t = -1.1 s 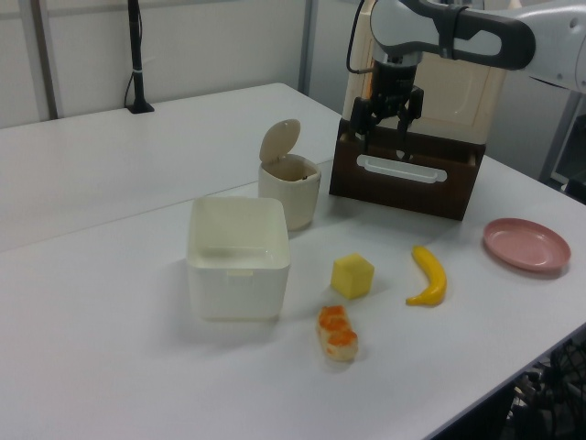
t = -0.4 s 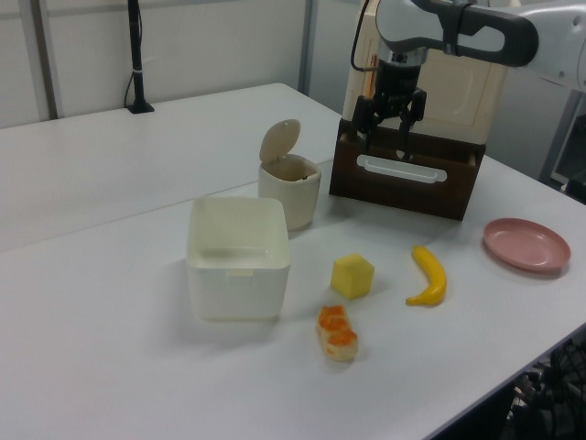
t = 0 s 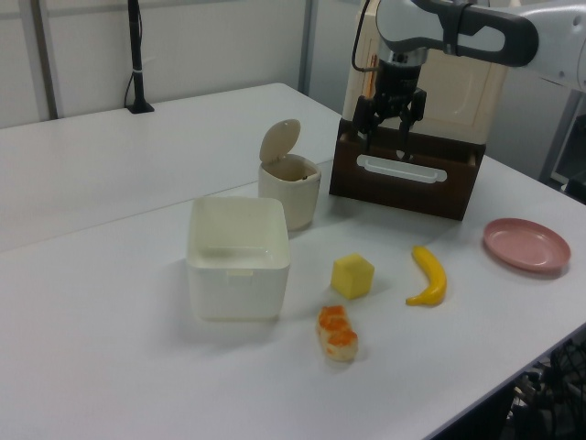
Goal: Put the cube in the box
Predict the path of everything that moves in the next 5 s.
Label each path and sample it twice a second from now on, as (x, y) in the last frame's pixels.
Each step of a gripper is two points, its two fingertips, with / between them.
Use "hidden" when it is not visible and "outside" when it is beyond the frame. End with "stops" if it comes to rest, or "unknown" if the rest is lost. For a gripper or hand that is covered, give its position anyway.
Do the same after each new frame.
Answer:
yellow cube: (353, 276) (353, 276) (353, 276) (353, 276) (353, 276) (353, 276) (353, 276) (359, 266) (337, 196) (270, 194) (231, 261)
gripper: (401, 142)/(366, 149) (399, 143)/(365, 151) (395, 149)/(361, 158) (375, 166)/(339, 174) (383, 193)/(351, 203) (382, 238)/(353, 252) (370, 263)/(342, 278) (373, 258)/(357, 267) (352, 182)/(334, 187) (286, 184)/(266, 187) (268, 200)/(229, 205)

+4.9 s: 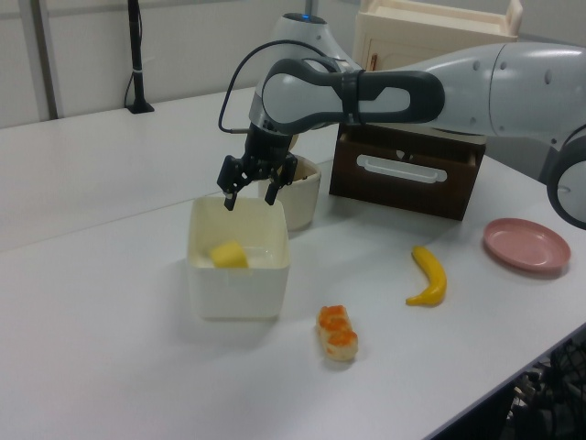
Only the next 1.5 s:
yellow cube: (229, 259) (238, 268) stops
gripper: (267, 203)/(231, 208) (307, 176)/(268, 183) (393, 140)/(356, 147) (403, 138)/(366, 145)

